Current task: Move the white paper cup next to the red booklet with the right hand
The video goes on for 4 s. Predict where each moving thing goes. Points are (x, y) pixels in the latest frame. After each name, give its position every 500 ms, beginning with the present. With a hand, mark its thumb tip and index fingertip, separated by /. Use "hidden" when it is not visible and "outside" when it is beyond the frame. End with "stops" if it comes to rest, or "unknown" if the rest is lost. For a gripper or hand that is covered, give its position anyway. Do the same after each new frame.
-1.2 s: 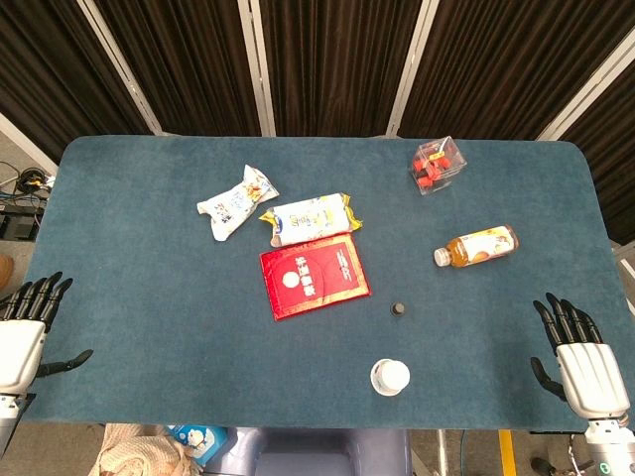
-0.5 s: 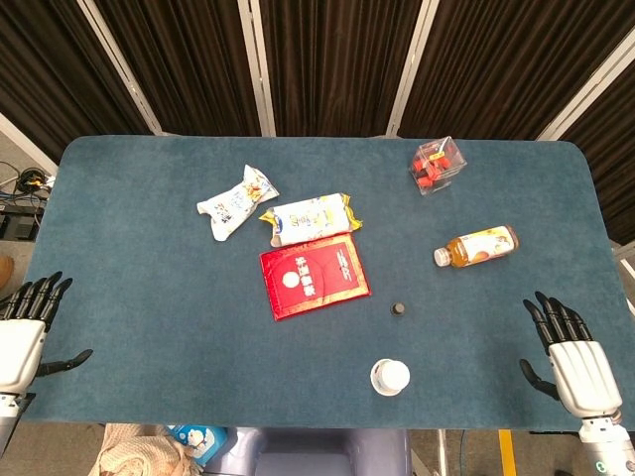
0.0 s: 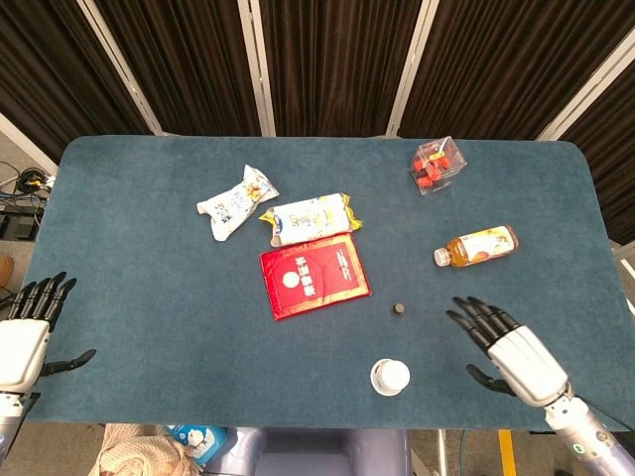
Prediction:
white paper cup: (390, 377) (390, 377) (390, 377) (393, 381) (396, 374) (396, 340) (399, 316) (404, 300) (404, 300)
right robot hand: (467, 366)/(446, 312) (429, 400)/(391, 355) (417, 408)/(377, 366) (411, 402)/(379, 366) (407, 386)/(387, 360) (406, 354)/(389, 326) (407, 332)/(391, 302) (420, 324)/(398, 283) (451, 329)/(431, 283)

